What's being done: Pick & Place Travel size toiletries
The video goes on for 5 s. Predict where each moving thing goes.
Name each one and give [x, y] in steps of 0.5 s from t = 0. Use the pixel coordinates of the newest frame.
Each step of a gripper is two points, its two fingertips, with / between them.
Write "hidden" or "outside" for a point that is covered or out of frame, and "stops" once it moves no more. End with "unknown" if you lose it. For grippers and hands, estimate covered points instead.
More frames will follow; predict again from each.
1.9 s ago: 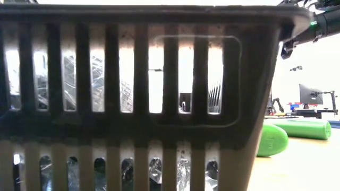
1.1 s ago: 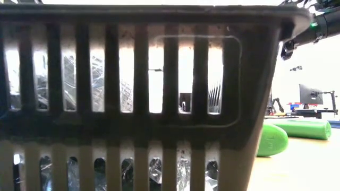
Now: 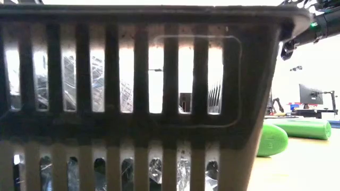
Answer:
clear plastic bag: hidden hidden hidden hidden hidden [178, 61] [179, 67] stops
left gripper: outside outside outside outside outside [149, 45]/[143, 47] [156, 52]/[151, 53] [163, 62]/[158, 63] [164, 74]/[160, 75] stops

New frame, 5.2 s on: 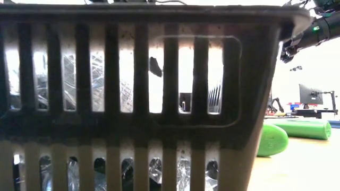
left gripper: [162, 75]/[159, 76] [162, 52]/[157, 53] outside outside outside outside outside outside outside outside outside

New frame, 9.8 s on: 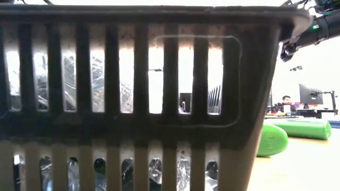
left gripper: outside outside outside outside outside outside outside outside outside [141, 53]/[135, 55] [153, 64]/[149, 65]

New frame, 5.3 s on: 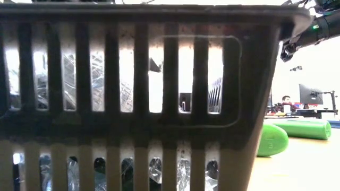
left gripper: [161, 70]/[157, 72] [166, 82]/[163, 84] [158, 67]/[151, 71] [160, 70]/[154, 73] [162, 71]/[157, 73] [162, 64]/[155, 65] [156, 53]/[149, 55] [160, 58]/[151, 58] outside outside outside

